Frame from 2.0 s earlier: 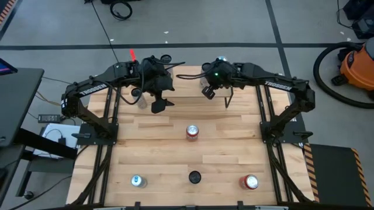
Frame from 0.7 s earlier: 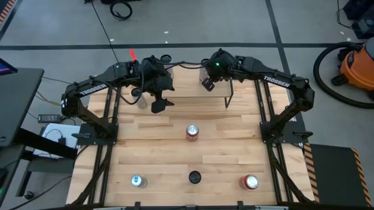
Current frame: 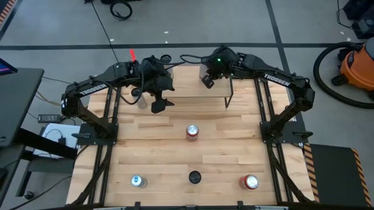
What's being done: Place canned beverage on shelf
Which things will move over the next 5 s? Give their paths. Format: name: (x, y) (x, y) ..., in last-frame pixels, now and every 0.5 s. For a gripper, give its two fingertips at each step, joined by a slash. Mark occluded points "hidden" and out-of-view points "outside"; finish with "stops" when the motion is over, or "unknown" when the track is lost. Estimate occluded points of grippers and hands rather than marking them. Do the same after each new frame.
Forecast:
robot's right gripper: (206, 72)/(206, 72) (208, 79)/(208, 79) (216, 69)/(216, 69) (215, 73)/(215, 73) (215, 78)/(216, 77) (214, 78)/(216, 76) (216, 82)/(219, 76) (217, 87)/(221, 78) (216, 86)/(220, 78) (212, 83)/(217, 75) (209, 90)/(213, 82)

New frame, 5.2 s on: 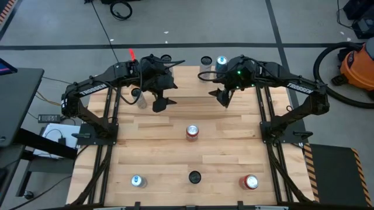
robot's left gripper: (177, 88)/(176, 103) (177, 88)/(176, 103) (178, 88)/(178, 102) (178, 87)/(178, 102) (178, 88)/(177, 102) (172, 96)/(171, 111) (166, 104)/(163, 118) (159, 106)/(156, 120) (158, 107)/(155, 120) (159, 107)/(156, 120) (161, 106)/(159, 119)
robot's right gripper: (209, 94)/(213, 83) (207, 95)/(212, 80) (200, 91)/(204, 78) (200, 106)/(203, 94) (204, 123)/(207, 107) (201, 133)/(204, 117) (195, 135)/(198, 120) (193, 137)/(196, 122) (191, 136)/(193, 121) (192, 139)/(194, 125) (191, 139)/(193, 126)

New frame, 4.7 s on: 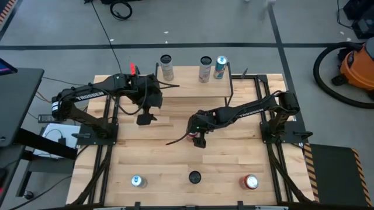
red soda can: (192, 133) (192, 133) (192, 132) (190, 118) (186, 97) (189, 77) (188, 85) (186, 85) (188, 85) stops
robot's left gripper: (159, 107)/(157, 120) (161, 106)/(159, 119) (161, 106)/(159, 119) (161, 105)/(159, 118) (159, 99)/(157, 112) stops
robot's right gripper: (192, 140)/(194, 126) (191, 138)/(193, 126) (191, 136)/(193, 124) (189, 124)/(191, 113) (185, 99)/(189, 87) (188, 80)/(193, 70) (187, 87)/(191, 77) (186, 88)/(189, 77) (185, 88)/(189, 76) (184, 86)/(188, 73) (184, 83)/(188, 69)

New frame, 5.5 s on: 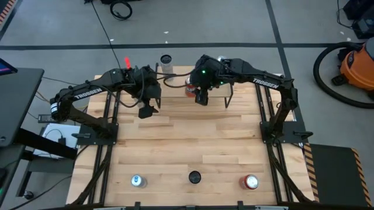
red soda can: (191, 87) (191, 87) (191, 87) (190, 85) (190, 83) (190, 80) (188, 78) stops
robot's left gripper: (159, 99)/(158, 112) (159, 99)/(158, 112) (159, 99)/(158, 112) (159, 99)/(158, 112) (159, 99)/(158, 112) (159, 99)/(158, 112) (159, 98)/(159, 111) (160, 98)/(159, 111) (166, 96)/(165, 110) (186, 90)/(185, 103) (190, 84)/(191, 98)
robot's right gripper: (192, 92)/(194, 84) (196, 88)/(196, 87) (195, 93)/(195, 93) (191, 89)/(191, 89) (192, 85)/(192, 85) (195, 84)/(195, 84) (192, 82)/(192, 82) (194, 84)/(194, 84) (193, 84)/(193, 84) (206, 75)/(207, 75) (216, 73)/(216, 72)

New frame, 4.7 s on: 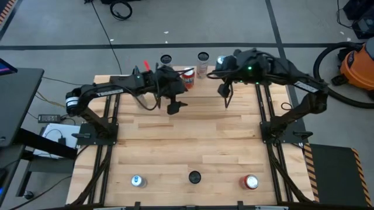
robot's left gripper: (187, 91)/(188, 104) (187, 79)/(189, 92) (190, 83)/(192, 96) (189, 78)/(193, 90) (189, 80)/(192, 93) (178, 86)/(181, 100) (170, 110)/(170, 124) (168, 122)/(169, 137) (168, 122)/(170, 137) (171, 122)/(172, 137) (173, 121)/(175, 135)
robot's right gripper: (213, 73)/(213, 72) (215, 75)/(215, 75) (214, 76)/(214, 76) (215, 78)/(215, 78) (215, 79)/(215, 79) (220, 94)/(220, 93) (216, 118)/(216, 117) (208, 136)/(207, 131) (212, 160)/(207, 150) (215, 171)/(209, 159) (214, 178)/(208, 167)

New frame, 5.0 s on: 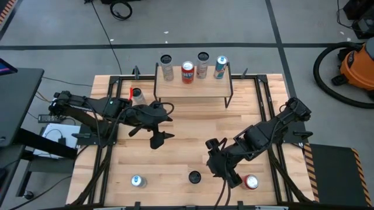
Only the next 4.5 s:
robot's right gripper: (214, 178)/(208, 167) (214, 184)/(206, 172) (216, 190)/(204, 173) (206, 191)/(198, 174) (199, 189)/(192, 174) (200, 183)/(193, 167) (198, 185)/(192, 169) (197, 187)/(191, 172) (196, 186)/(190, 171) (195, 185)/(191, 173)

